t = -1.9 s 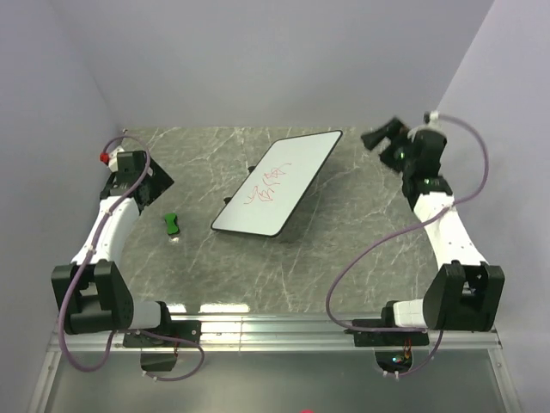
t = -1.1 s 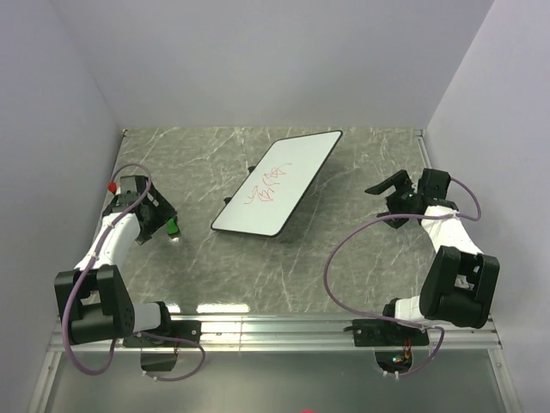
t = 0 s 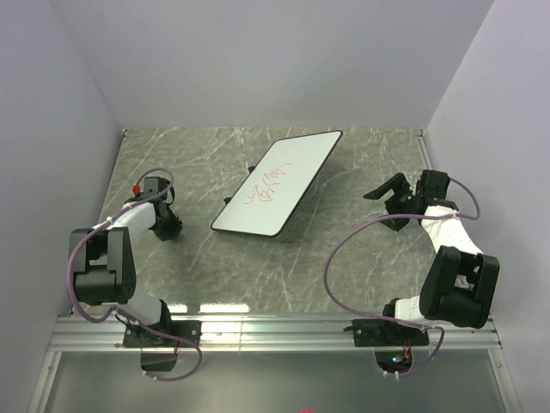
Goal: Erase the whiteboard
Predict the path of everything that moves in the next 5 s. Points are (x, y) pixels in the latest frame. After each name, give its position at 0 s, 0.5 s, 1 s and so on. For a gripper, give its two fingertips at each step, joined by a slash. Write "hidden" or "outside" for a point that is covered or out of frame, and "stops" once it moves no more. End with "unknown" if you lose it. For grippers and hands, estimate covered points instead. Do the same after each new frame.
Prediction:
green eraser: hidden hidden (169, 220) (169, 220) (169, 220) (171, 222) (176, 224) (182, 220) (202, 200) (237, 180) (256, 178)
robot's left gripper: (171, 236)/(176, 233) (171, 234)/(177, 231) (159, 212)/(179, 202) (162, 219)/(179, 211) (163, 221)/(177, 214) (167, 221)/(175, 216) (174, 224)/(182, 220) (176, 224)/(183, 221) (194, 204)/(201, 201) (234, 168)/(240, 166) (256, 176)/(262, 174)
robot's right gripper: (366, 196)/(378, 217) (368, 183)/(380, 204) (368, 185)/(379, 207) (368, 187)/(380, 208) (367, 189)/(379, 210) (368, 187)/(380, 209) (354, 157)/(367, 176) (316, 164)/(335, 178) (304, 180)/(312, 185) (298, 173)/(299, 174) (298, 170)/(298, 170)

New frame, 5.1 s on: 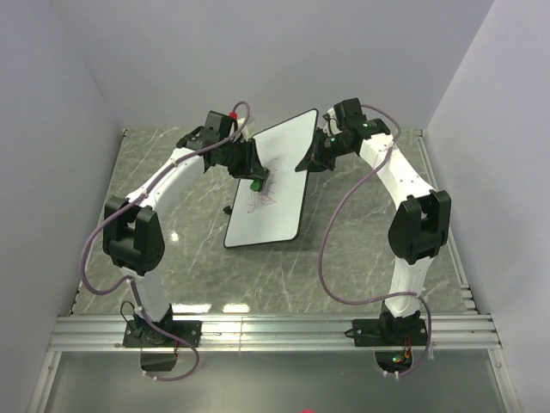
green eraser: (260, 180) (278, 196) (250, 202) (245, 205) (262, 206) (250, 203) (267, 191) (265, 187) (259, 188) (293, 177) (278, 181)
robot's left gripper: (260, 177)/(266, 177) (279, 194)/(285, 194) (251, 201)/(257, 199) (243, 204)/(249, 203) (266, 206)/(272, 204) (248, 203)/(252, 201) (275, 188)/(281, 187) (259, 188)/(264, 187) (257, 189)/(263, 187) (299, 175)/(305, 174) (271, 183)/(277, 181)
robot's right gripper: (299, 171)/(299, 171) (305, 174)/(305, 175) (307, 176)/(307, 176) (308, 176)/(309, 176) (309, 176)/(309, 176) stops

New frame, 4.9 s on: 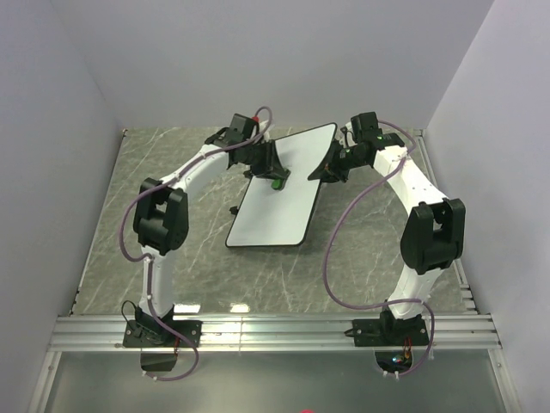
green eraser: (281, 179) (263, 188) (279, 177) (263, 178) (272, 173) (288, 167) (275, 168) (287, 171) (279, 173) (267, 175) (221, 165)
robot's left gripper: (281, 179)/(286, 178) (264, 187)/(270, 185) (294, 178)/(300, 176) (257, 180)/(263, 178) (268, 174)/(273, 172) (299, 167)/(304, 166) (265, 171)/(271, 170) (286, 171)/(292, 171) (286, 175)/(291, 173) (265, 175)/(270, 173) (217, 150)/(220, 146)

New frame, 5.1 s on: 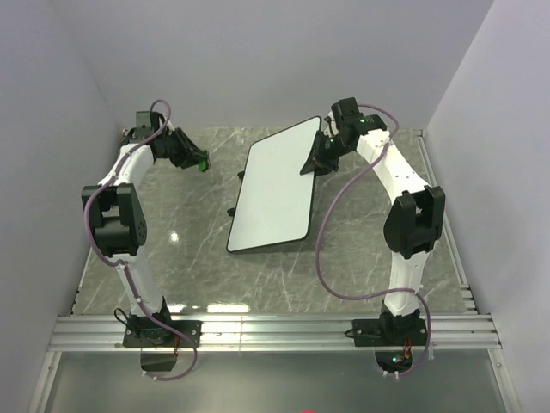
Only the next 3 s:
green eraser: (204, 161) (197, 183) (191, 197) (186, 208) stops
robot's left gripper: (203, 161)/(207, 156) (196, 186)/(201, 181) (191, 199)/(196, 195) (178, 212)/(191, 204) (170, 203)/(192, 191) (149, 164)/(172, 150) (152, 168)/(174, 154)
robot's right gripper: (301, 174)/(305, 176) (298, 171)/(302, 173) (286, 176)/(304, 186) (295, 158)/(319, 170) (324, 157)/(351, 166) (337, 168)/(364, 175) (338, 167)/(364, 173)

